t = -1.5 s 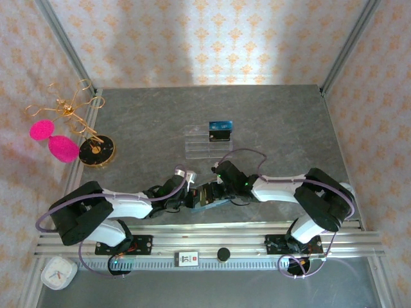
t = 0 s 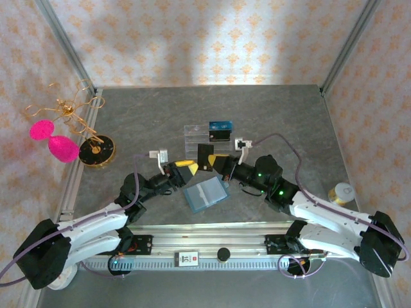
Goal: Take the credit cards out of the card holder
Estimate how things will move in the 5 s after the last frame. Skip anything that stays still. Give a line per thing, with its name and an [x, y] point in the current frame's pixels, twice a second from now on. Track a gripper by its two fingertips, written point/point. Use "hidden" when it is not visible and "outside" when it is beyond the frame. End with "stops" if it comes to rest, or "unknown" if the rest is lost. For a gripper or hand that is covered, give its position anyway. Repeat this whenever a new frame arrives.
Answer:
black credit card: [205, 157] [210, 146] [215, 135] [218, 127] [219, 130] [220, 132] stops
robot's left gripper: [195, 162]/[197, 165] [198, 163]/[198, 164] [204, 139]/[204, 139] [210, 130]/[210, 130] [212, 130]/[212, 131] [211, 130]/[211, 130] [212, 135]/[212, 135] [213, 132]/[213, 132] [214, 131]/[214, 134] [207, 104]/[218, 123] [156, 129]/[178, 132]
robot's right gripper: [210, 157]/[210, 157] [206, 154]/[206, 154] [235, 146]/[237, 146] [250, 151]/[252, 152] [254, 151]/[257, 152] [253, 151]/[255, 152] [253, 151]/[256, 152] [253, 150]/[255, 151] [252, 150]/[255, 152] [243, 146]/[258, 152] [257, 137]/[274, 148]

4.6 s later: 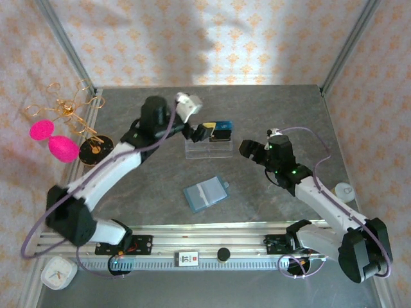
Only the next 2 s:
robot's left gripper: [199, 103]/[214, 123] [142, 128]/[166, 127] [112, 153]/[135, 147] [109, 148]/[131, 140] [109, 147]/[131, 140]
robot's right gripper: [244, 144]/[259, 150] [260, 138]/[277, 150] [270, 138]/[288, 152] [278, 135]/[299, 146] [287, 139]/[308, 148]

